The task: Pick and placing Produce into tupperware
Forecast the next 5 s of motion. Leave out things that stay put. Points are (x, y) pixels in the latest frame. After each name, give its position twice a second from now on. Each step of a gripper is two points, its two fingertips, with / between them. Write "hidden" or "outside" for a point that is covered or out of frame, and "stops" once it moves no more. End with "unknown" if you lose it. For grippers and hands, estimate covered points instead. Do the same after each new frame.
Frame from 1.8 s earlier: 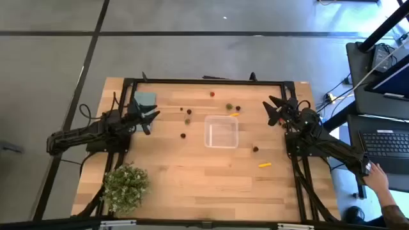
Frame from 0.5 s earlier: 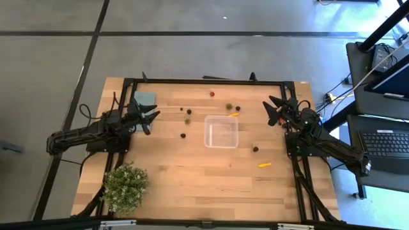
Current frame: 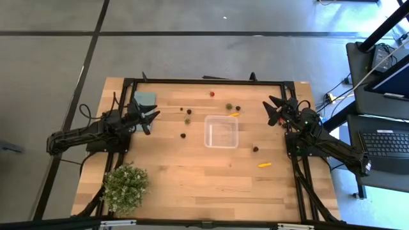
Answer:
robot's right gripper: (263, 102)/(269, 97) (263, 102)/(269, 97) (263, 102)/(269, 97) (263, 102)/(269, 96) (264, 102)/(269, 97) (270, 96)/(278, 91) (273, 102)/(284, 99) (273, 110)/(284, 107) (272, 119)/(282, 116) stops

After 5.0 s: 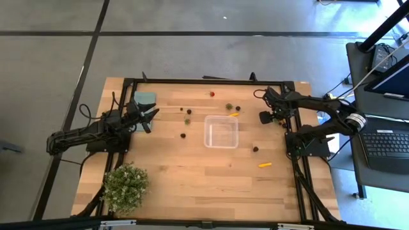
robot's right gripper: (270, 121)/(280, 118) (271, 121)/(279, 120) (272, 121)/(277, 120) (247, 105)/(251, 103) (221, 116)/(224, 112) (218, 132)/(221, 128) (218, 134)/(222, 129) (214, 132)/(218, 125) (227, 110)/(232, 101) (241, 103)/(248, 96) (242, 109)/(246, 105)

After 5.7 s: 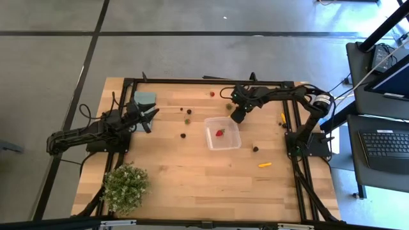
strawberry with green leaves: (220, 132) (221, 133) (223, 134) (214, 131) stops
robot's right gripper: (239, 113)/(242, 109) (241, 112)/(241, 111) (243, 110)/(243, 110) (243, 106)/(243, 106) (223, 115)/(223, 115) (217, 130)/(217, 130) (224, 136)/(224, 135) (223, 133)/(224, 129) (223, 112)/(225, 106) (234, 92)/(237, 87) (232, 95)/(235, 91)

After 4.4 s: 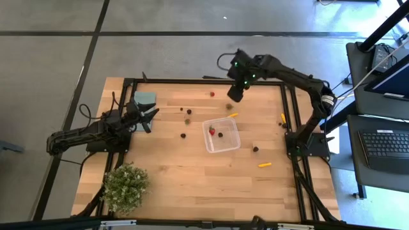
robot's right gripper: (231, 94)/(235, 89) (231, 93)/(235, 88) (229, 100)/(233, 97) (230, 106)/(234, 103) (227, 104)/(230, 102) (226, 104)/(231, 101) (226, 103)/(233, 99) (227, 100)/(234, 95) (226, 105)/(233, 99) (225, 108)/(231, 102) (226, 111)/(231, 105)

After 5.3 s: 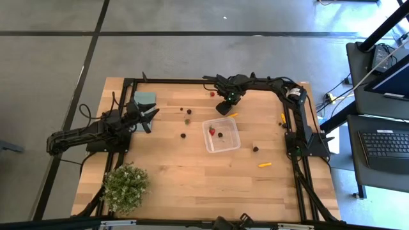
robot's right gripper: (227, 110)/(231, 106) (225, 106)/(229, 103) (219, 103)/(222, 98) (214, 126)/(215, 121) (216, 139)/(217, 134) (210, 139)/(211, 134) (211, 125)/(213, 121) (210, 130)/(213, 125) (210, 139)/(212, 133) (213, 143)/(214, 137) (217, 143)/(218, 136)

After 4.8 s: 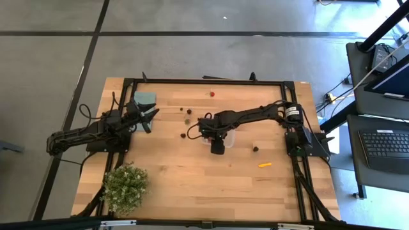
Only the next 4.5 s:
orange baby carrot: hidden hidden (233, 115) (233, 115) (233, 115) (233, 115) (233, 115) hidden hidden (217, 103)
robot's right gripper: (215, 144)/(216, 137) (218, 125)/(220, 118) (238, 97)/(239, 89) (236, 106)/(236, 99) (238, 113)/(238, 107) (236, 117)/(235, 111) (235, 120)/(234, 115) (235, 117)/(235, 117) (236, 93)/(236, 93) (216, 106)/(216, 106)

